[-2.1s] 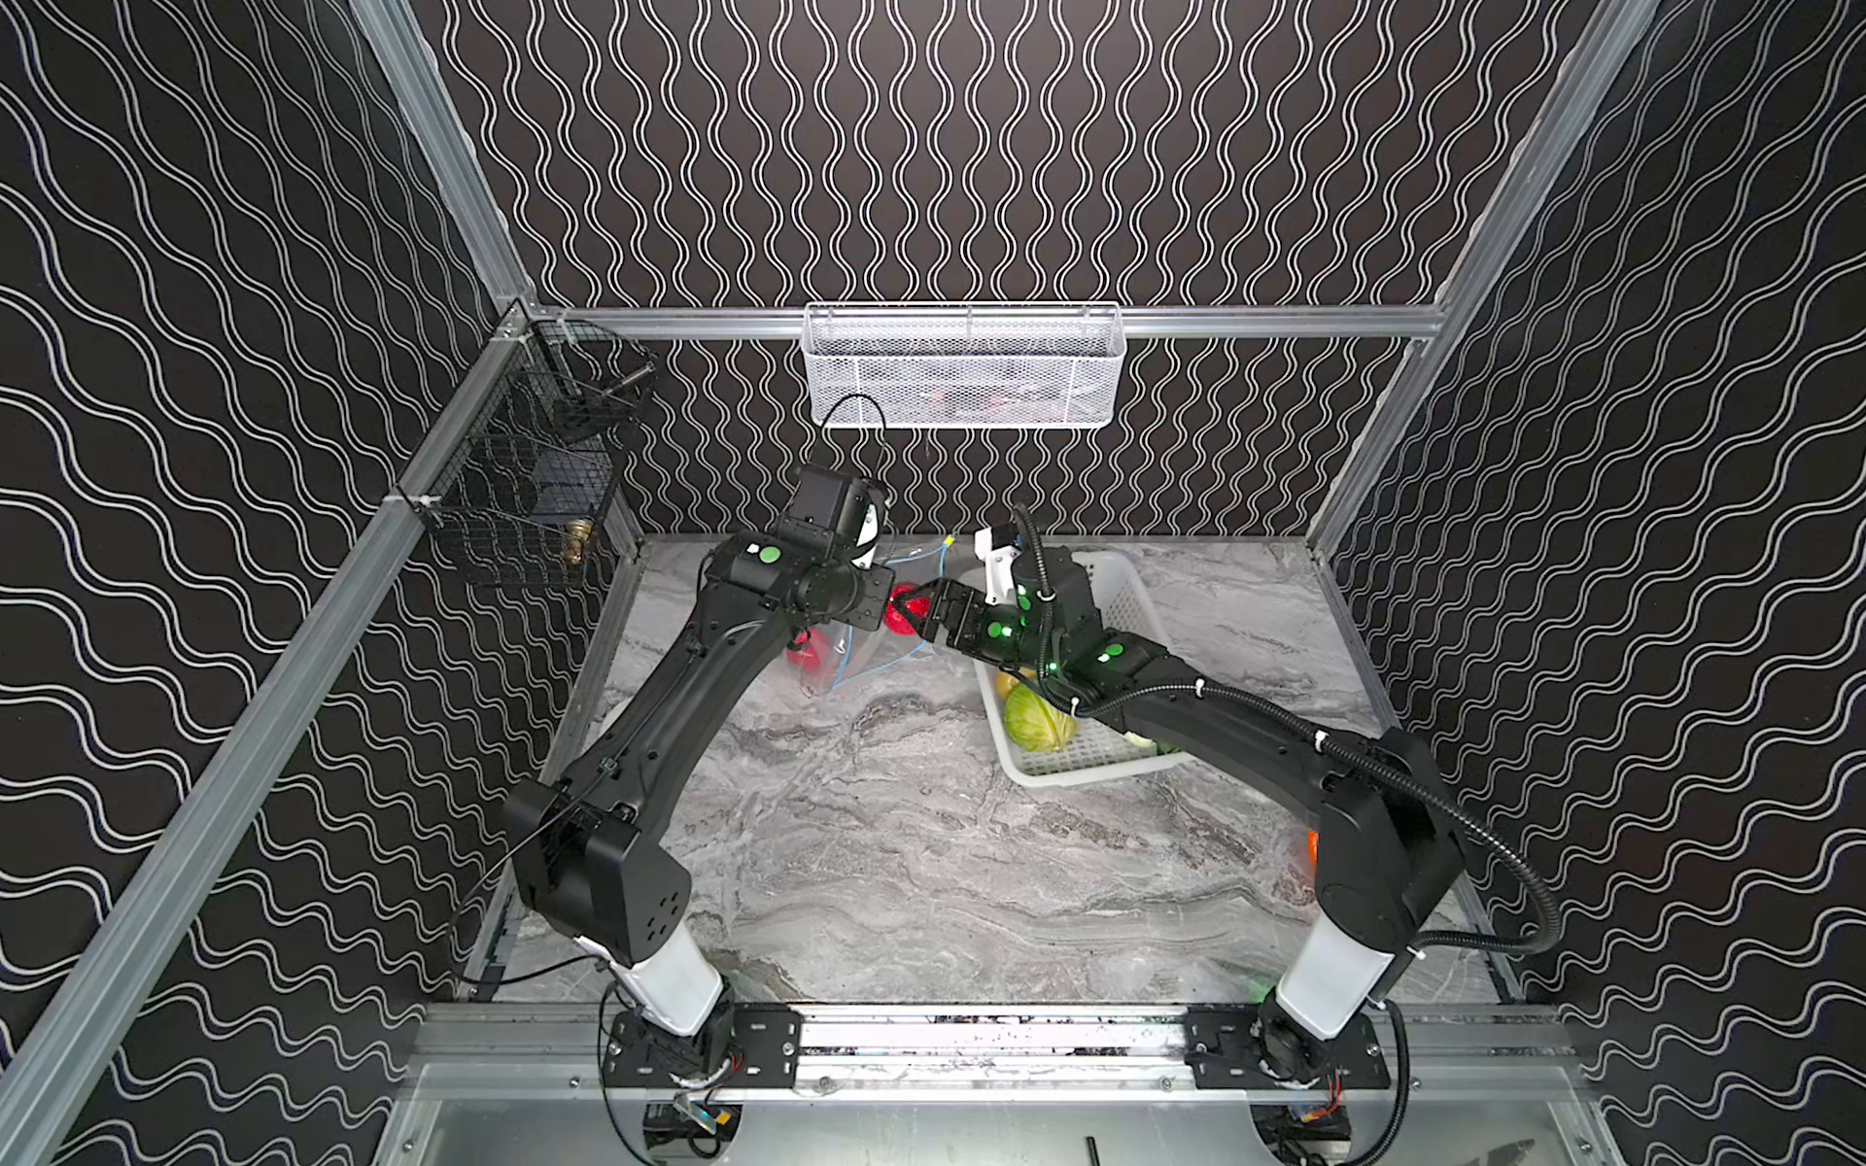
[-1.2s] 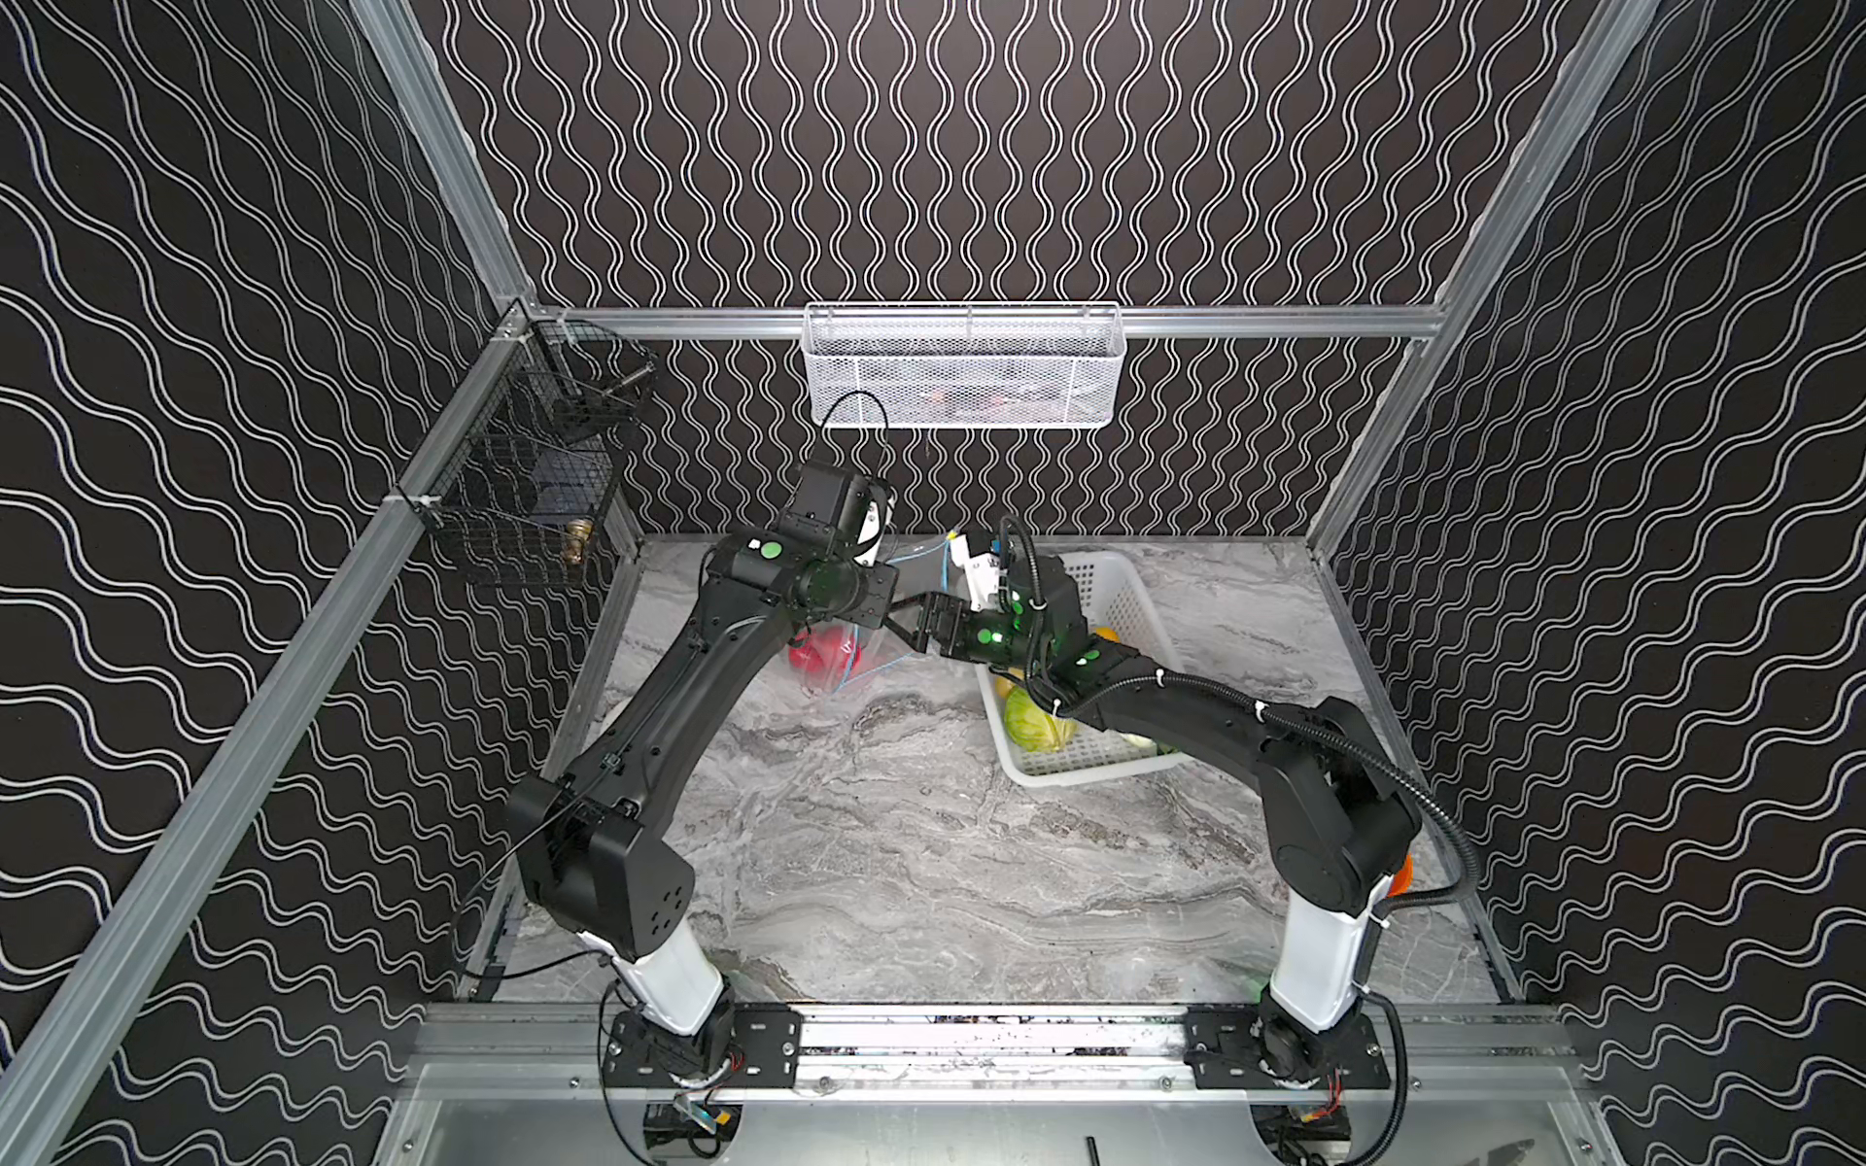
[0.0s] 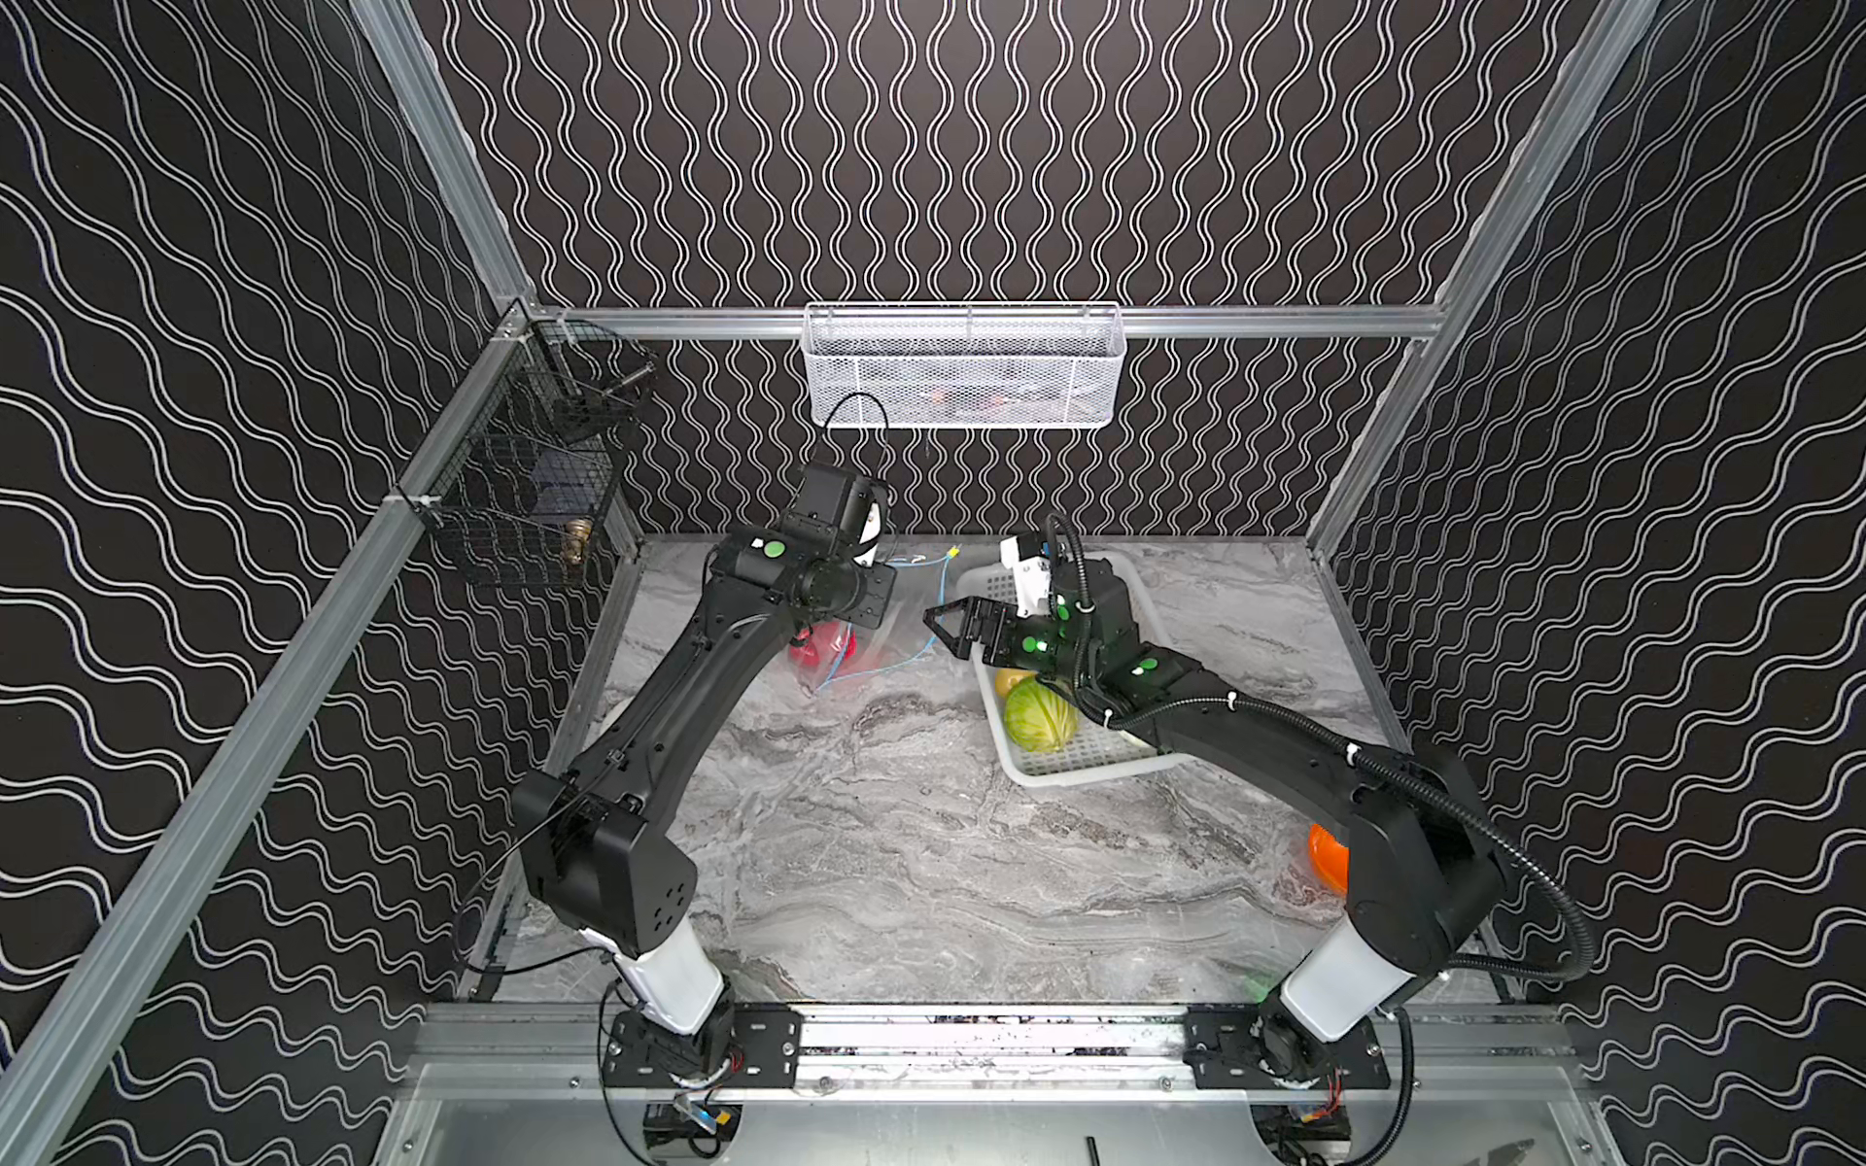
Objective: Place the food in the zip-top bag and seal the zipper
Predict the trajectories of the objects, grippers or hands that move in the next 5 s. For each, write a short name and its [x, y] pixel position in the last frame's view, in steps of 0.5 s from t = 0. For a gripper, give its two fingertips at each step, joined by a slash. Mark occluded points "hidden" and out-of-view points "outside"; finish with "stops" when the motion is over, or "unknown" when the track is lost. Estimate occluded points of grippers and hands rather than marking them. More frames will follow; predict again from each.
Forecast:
right gripper: [924, 618]/[933, 603] [953, 618]/[962, 603] [989, 610]/[998, 592] [1007, 612]/[1011, 585] [1010, 627]/[1008, 594] [1018, 637]/[1015, 602] [1027, 643]/[1023, 607] [1036, 648]/[1030, 610] [1039, 648]/[1034, 613] [1041, 640]/[1040, 612] [1044, 626]/[1048, 600]

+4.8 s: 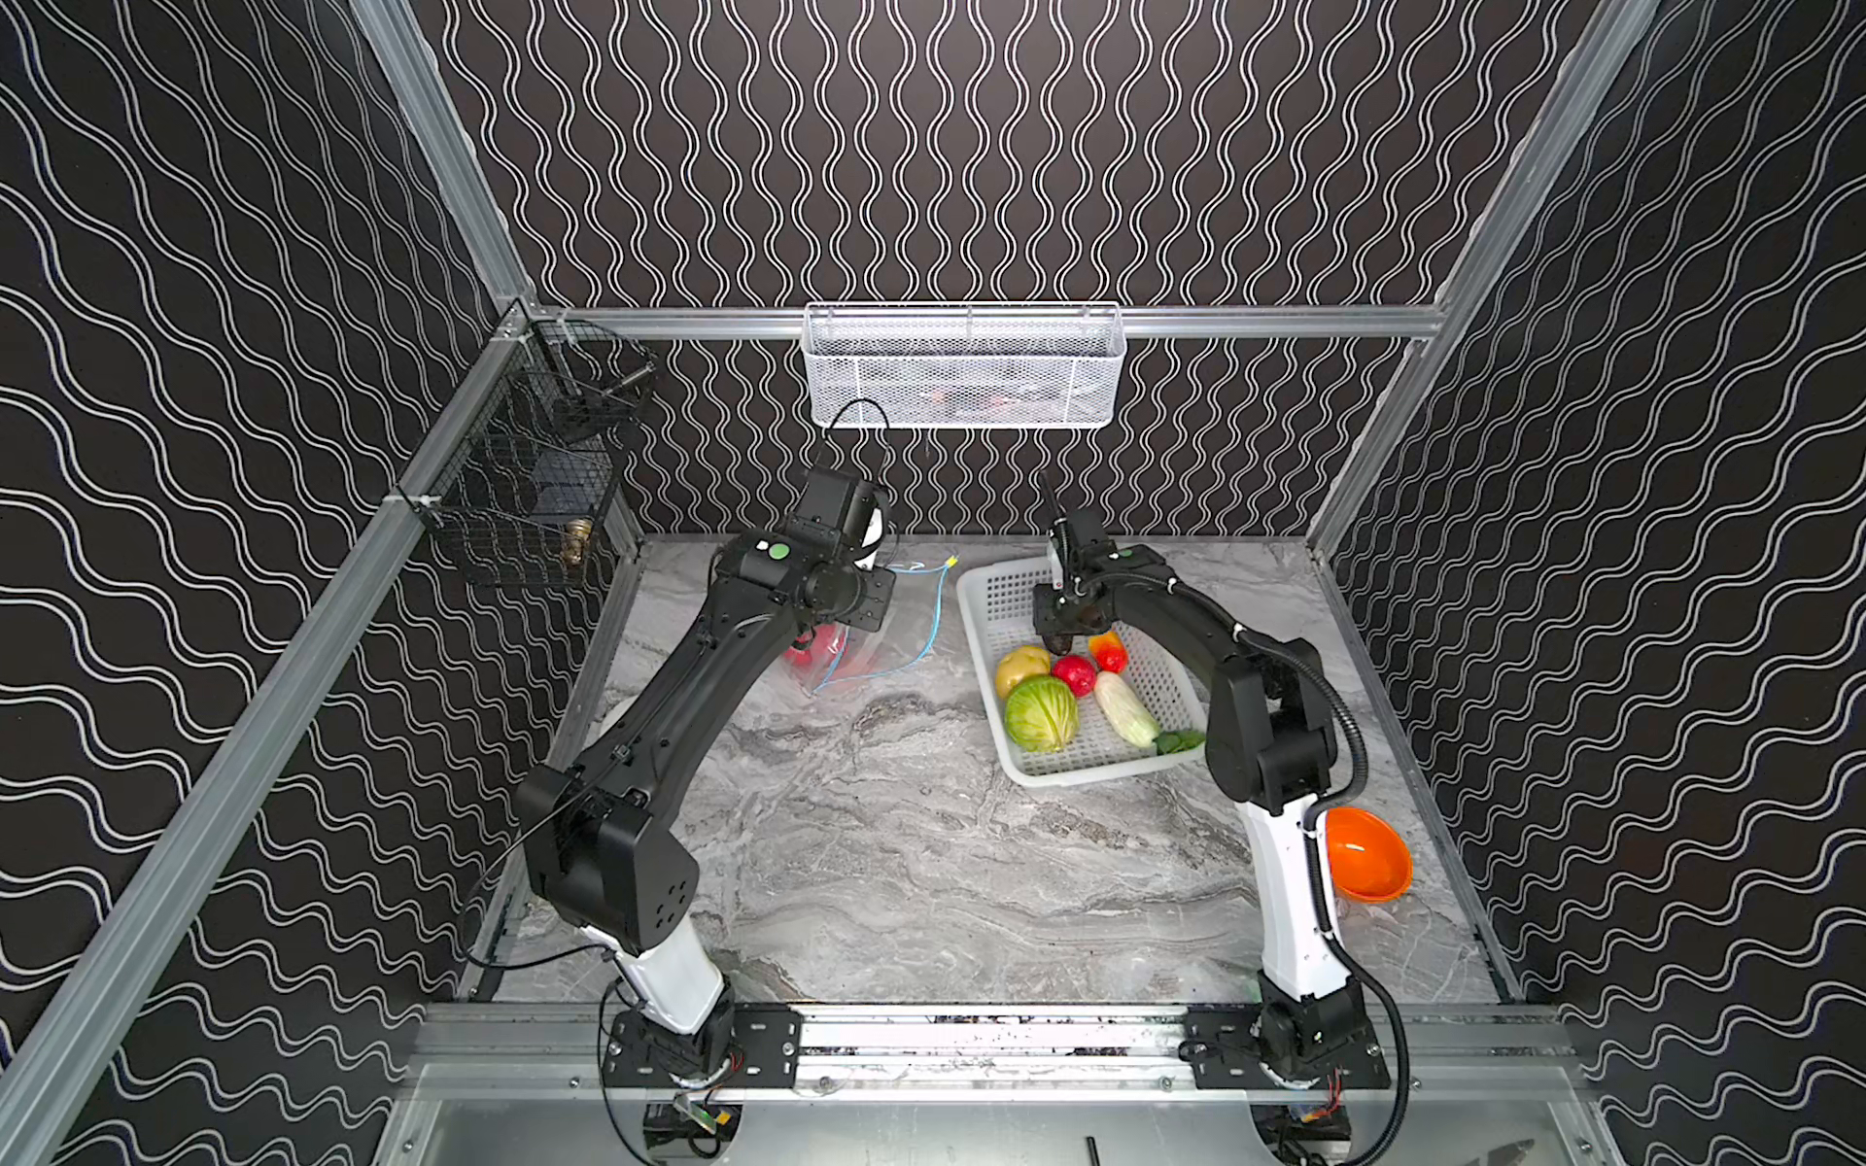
dark avocado: [1053, 621] [1064, 606] [1066, 604] [1062, 603] [1042, 592] [1009, 586] [986, 586] [961, 594] [927, 608] [905, 615] [878, 630]
right gripper: [1041, 633]/[1044, 606] [1050, 615]/[1055, 592] [1054, 611]/[1060, 590] [1053, 607]/[1064, 586] [1033, 597]/[1047, 576] [1000, 592]/[1017, 571] [978, 592]/[995, 571] [952, 600]/[970, 579] [918, 614]/[935, 594] [894, 621]/[911, 600] [892, 625]/[903, 596]

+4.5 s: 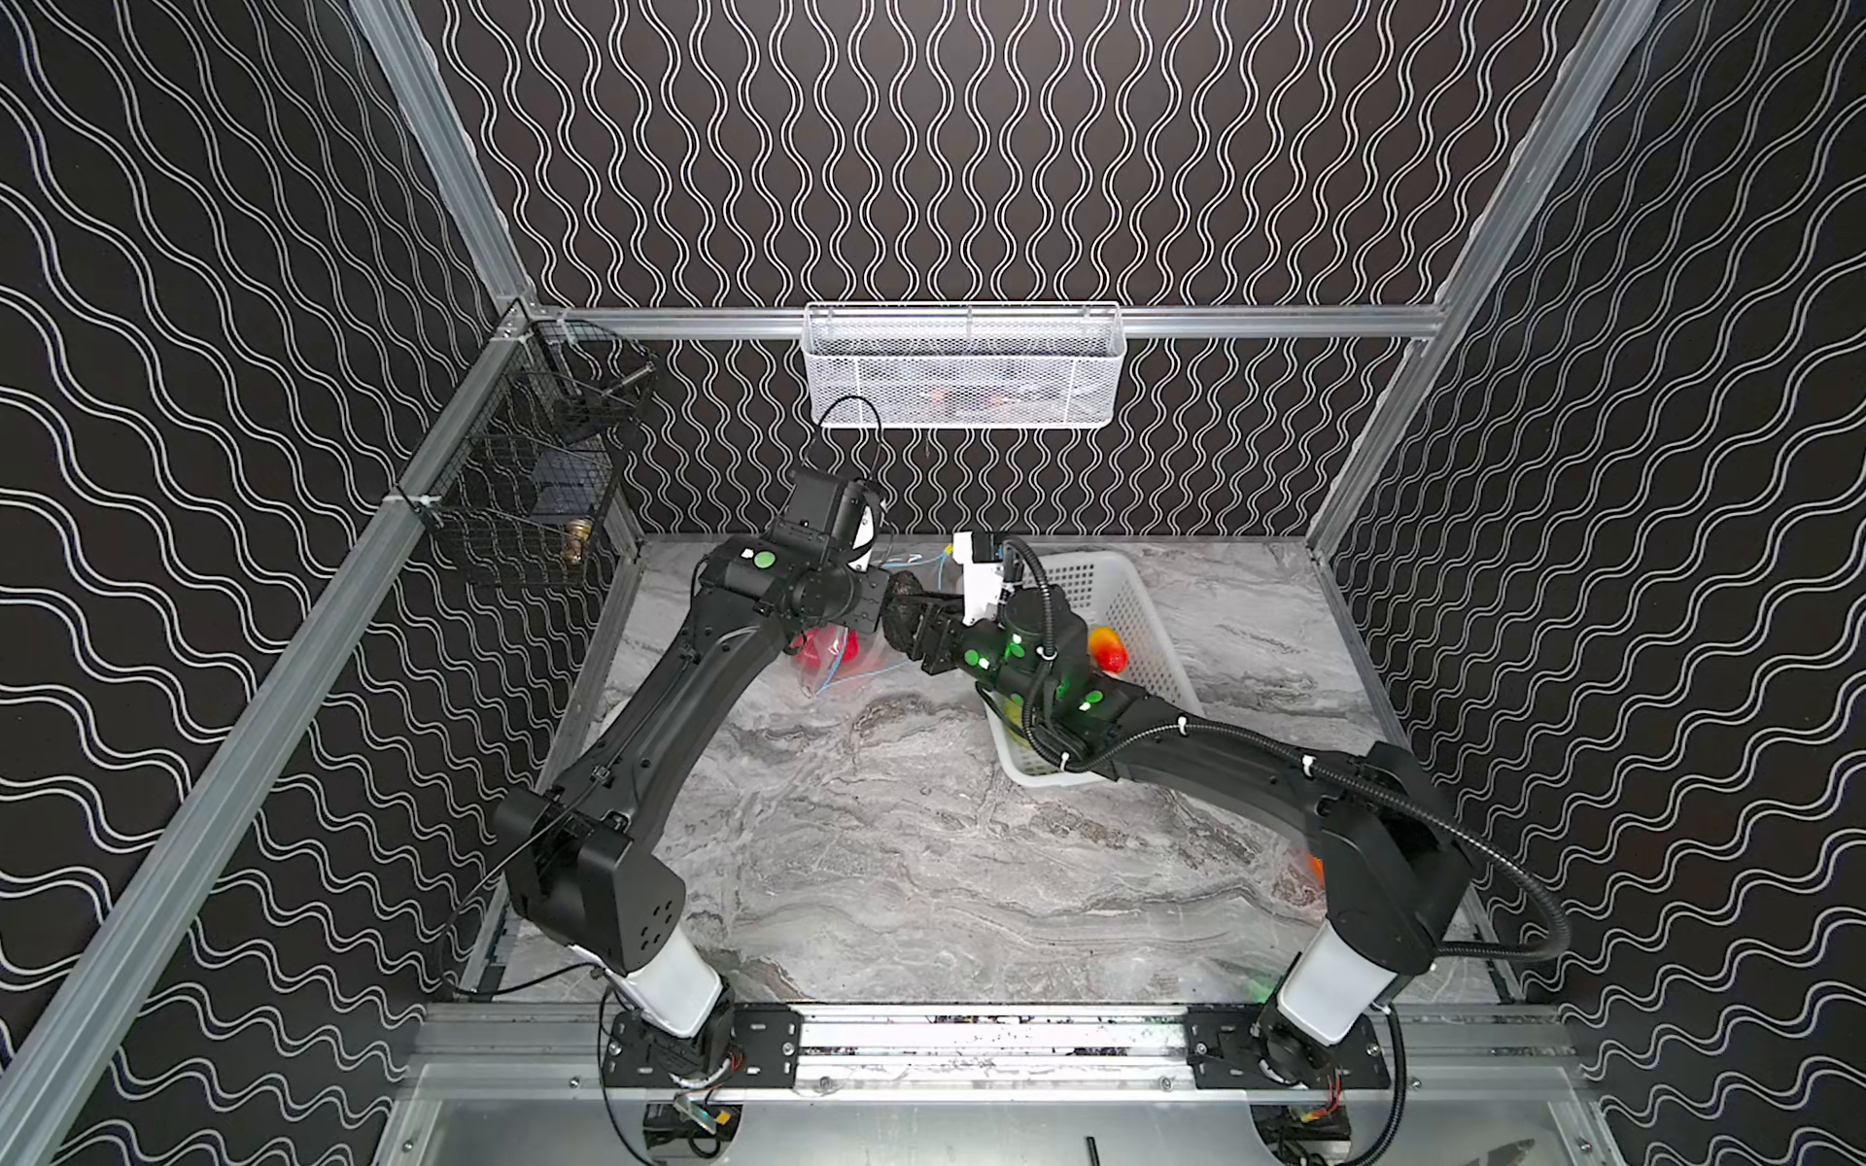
dark avocado: [904, 615] [876, 631] [848, 647] stops
right gripper: [892, 621]/[910, 600] [892, 626]/[902, 596] [892, 631]/[895, 591] [902, 634]/[899, 588] [920, 637]/[911, 587] [948, 643]/[937, 589] [987, 650]/[981, 599] [1009, 659]/[1008, 612] [1010, 673]/[1014, 627] [1012, 688]/[1021, 641] [1013, 694]/[1023, 650]

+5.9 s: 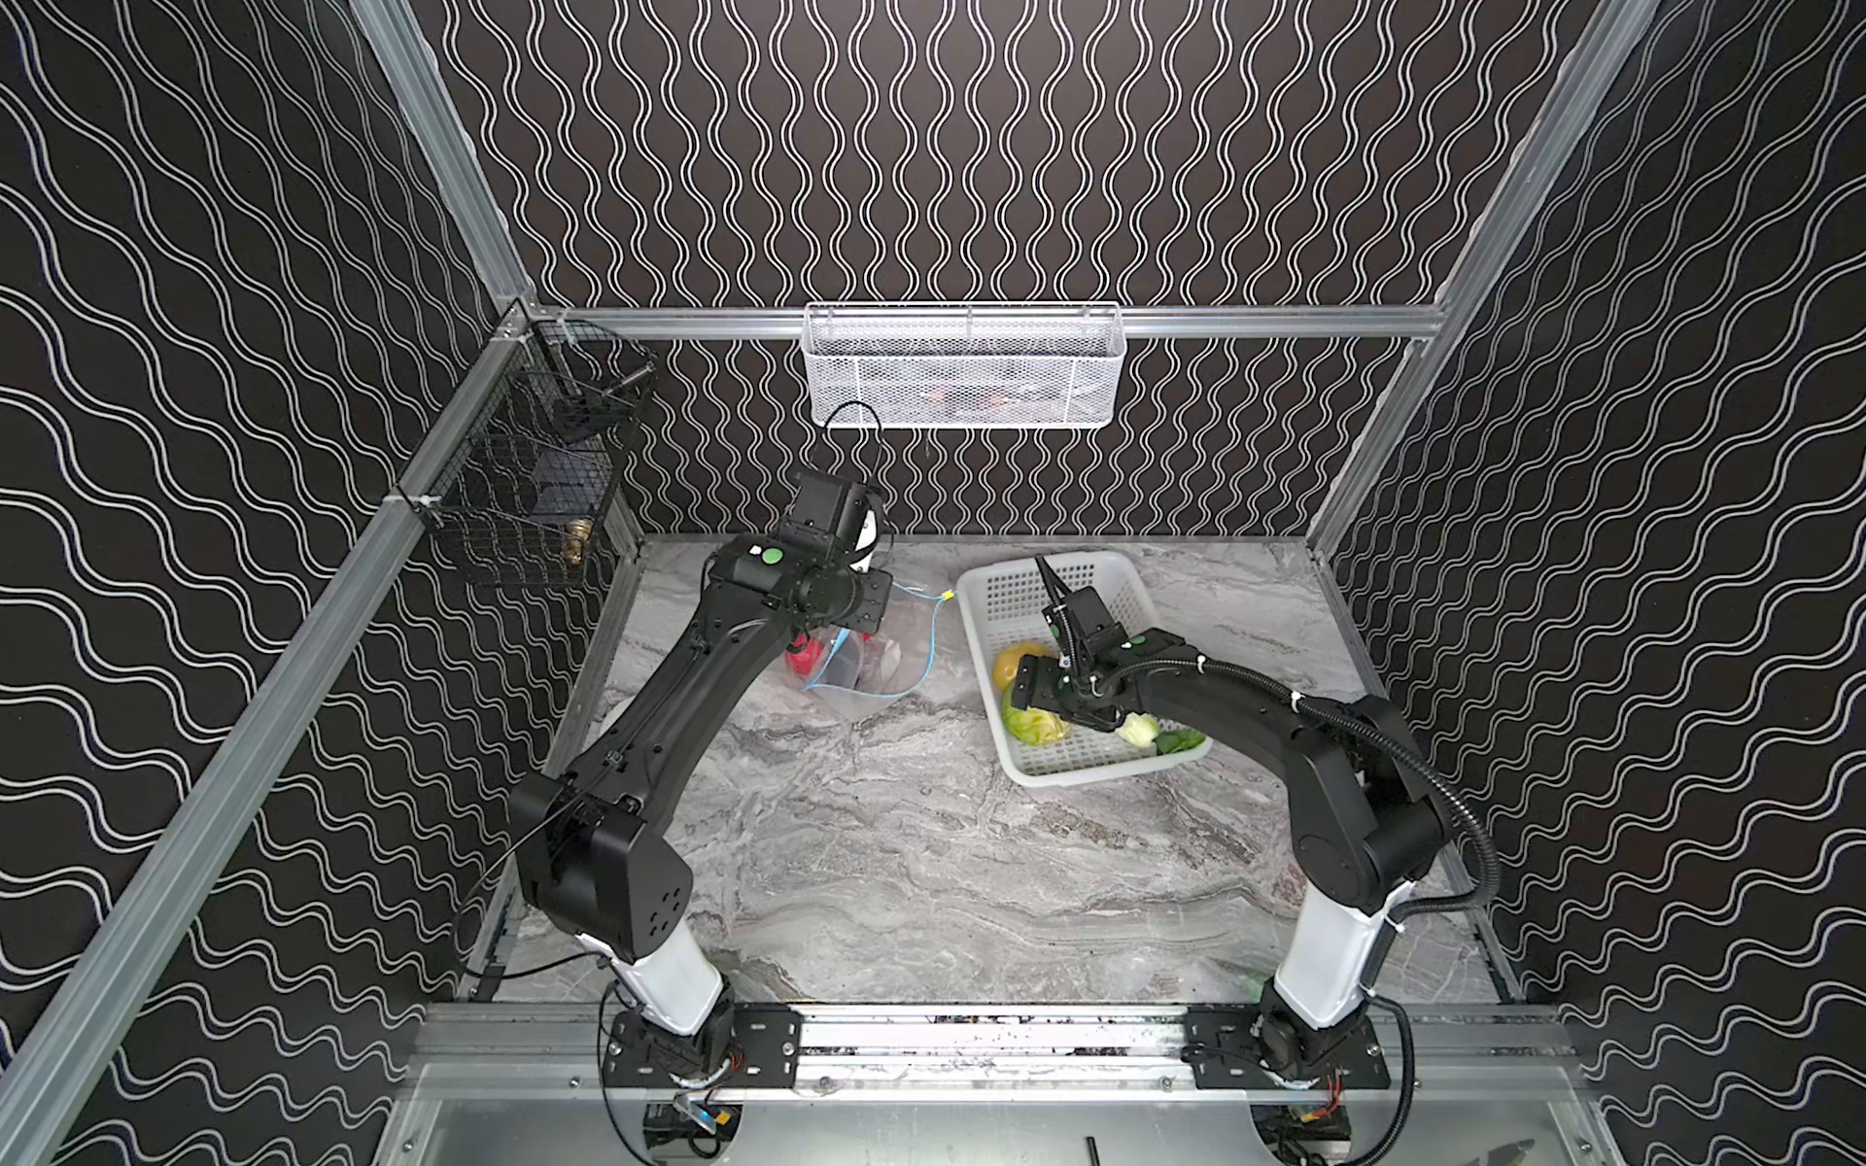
green cabbage: [1038, 711] [1038, 709] [1043, 704] [1048, 682] [1057, 641] [1049, 613] [1023, 595] [986, 596] [947, 609] [923, 610] [907, 615]
right gripper: [1015, 705]/[1026, 665] [1025, 705]/[1039, 667] [1033, 701]/[1050, 663] [1042, 681]/[1064, 645] [1048, 639]/[1081, 618] [1040, 610]/[1077, 597] [1016, 593]/[1054, 582] [980, 596]/[1016, 584] [941, 607]/[976, 595] [914, 607]/[949, 595] [898, 612]/[932, 599]

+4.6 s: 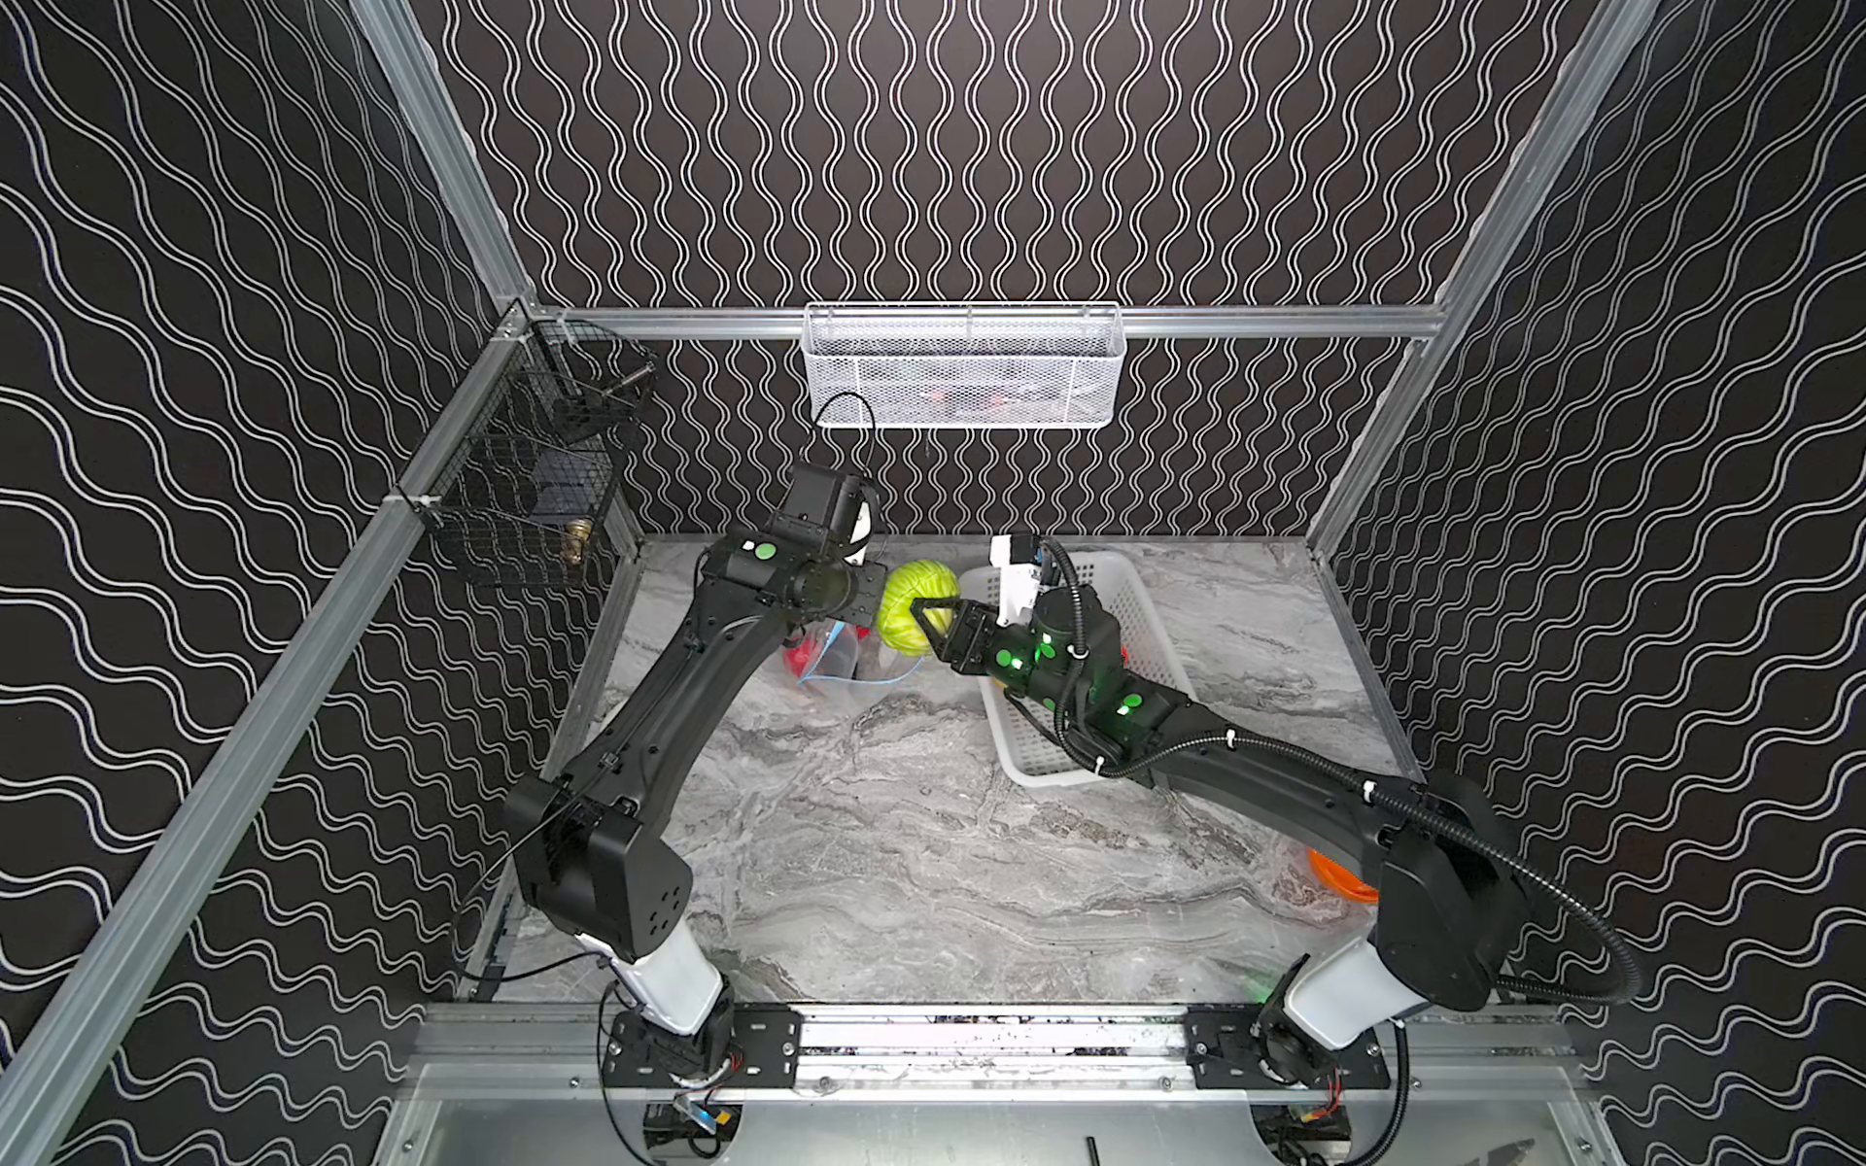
pink-red peach: [802, 656] [804, 658] [806, 660] [819, 662] [830, 684] stops
dark avocado: [837, 653] [838, 655] [839, 657] [848, 668] [864, 676] hidden hidden [872, 670] stops
green cabbage: [918, 609] [904, 617] [890, 625] [872, 624] [867, 624] [871, 664] [872, 691] stops
right gripper: [910, 606]/[945, 595] [895, 614]/[929, 600] [881, 622]/[914, 606] [863, 618]/[895, 603] [867, 631]/[882, 590] [874, 632]/[879, 579] [887, 633]/[881, 580] [903, 637]/[885, 582] [923, 638]/[902, 580] [962, 641]/[945, 580] [1000, 644]/[994, 588]

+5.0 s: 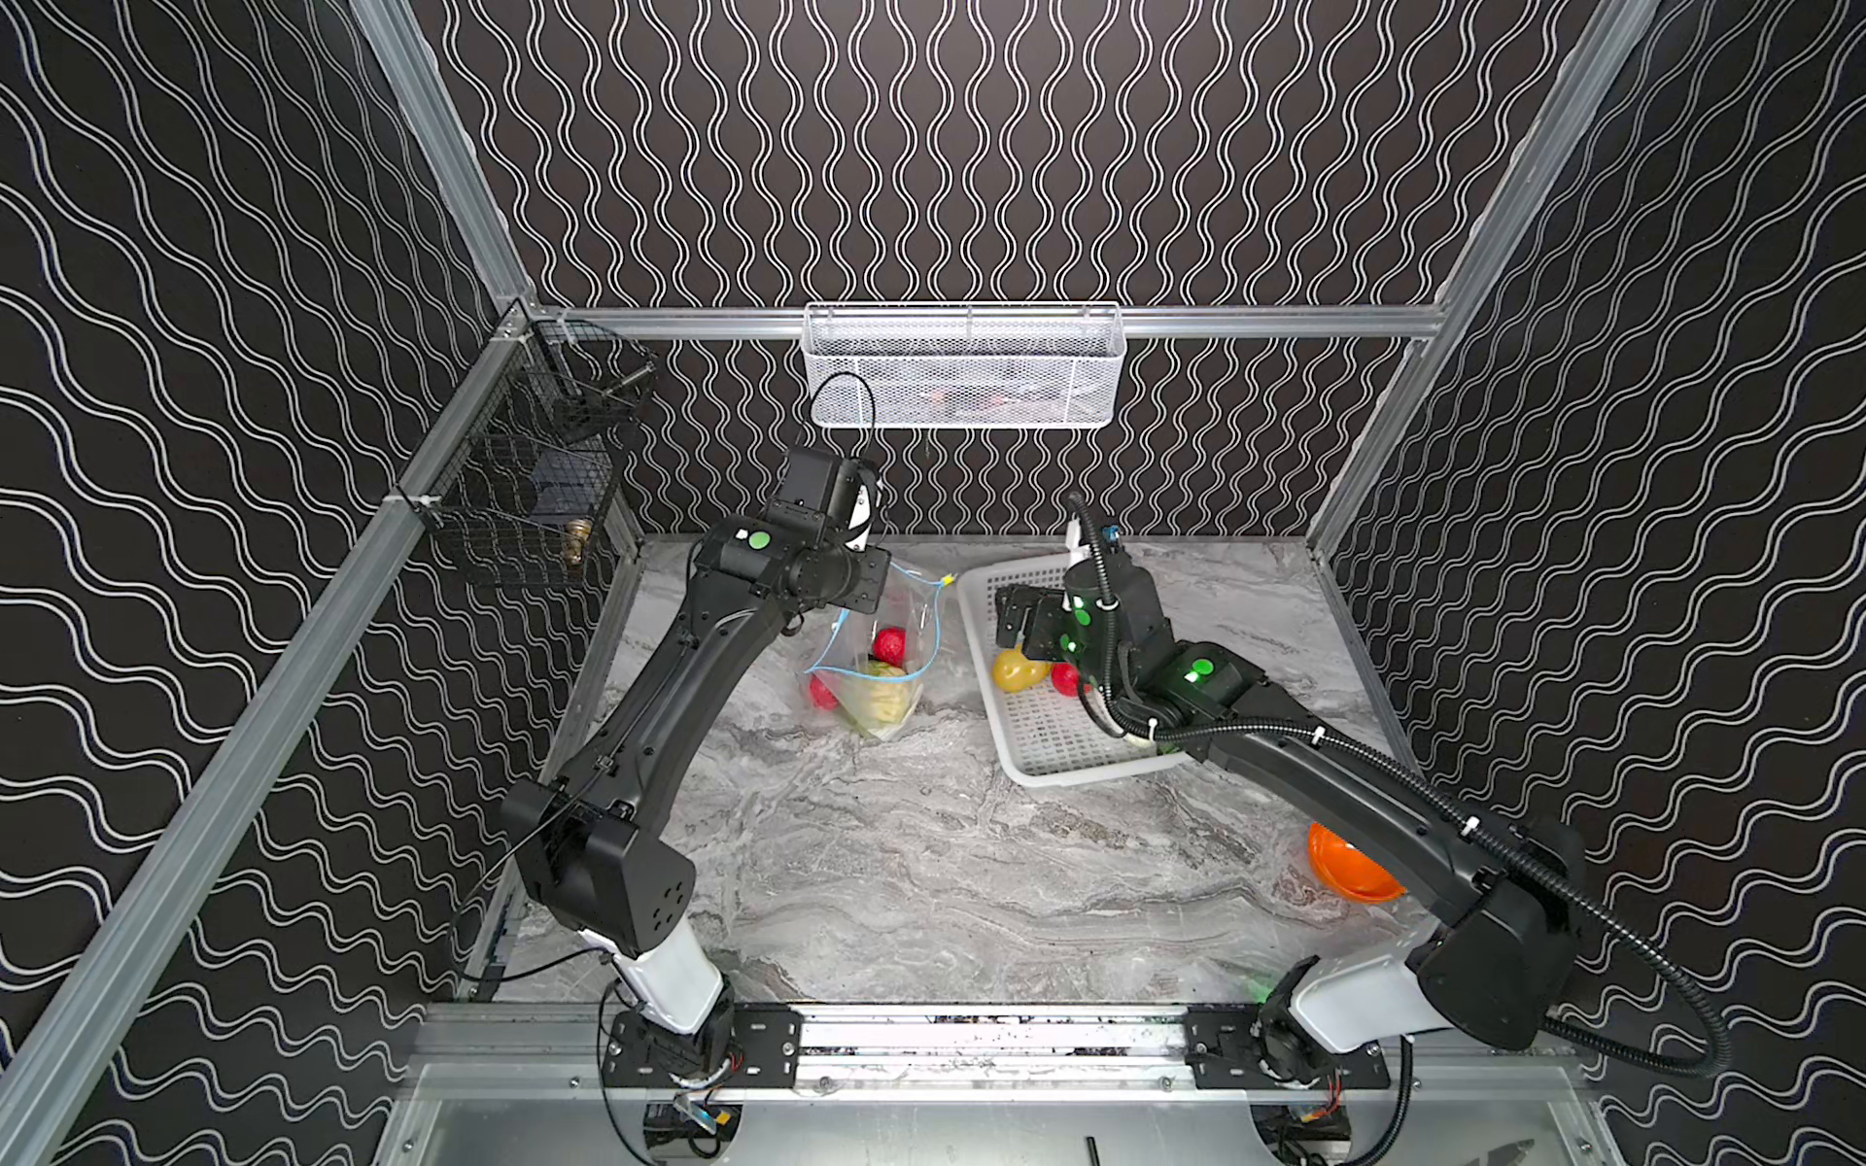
white radish with green leaves: [1140, 717] [1140, 717] [1140, 717] [1140, 717] [1140, 717] [1140, 717] [1137, 718] [1125, 717] [1113, 702] [1100, 678] [1088, 656]
right gripper: [1003, 644]/[997, 589] [1031, 655]/[1034, 602] [1045, 668]/[1051, 616] [1051, 681]/[1057, 631] [1058, 695]/[1063, 645] [1066, 700]/[1071, 653] [1076, 706]/[1087, 661] [1084, 703]/[1110, 673] [1080, 677]/[1107, 655] [1072, 638]/[1101, 619] [1064, 600]/[1096, 586]

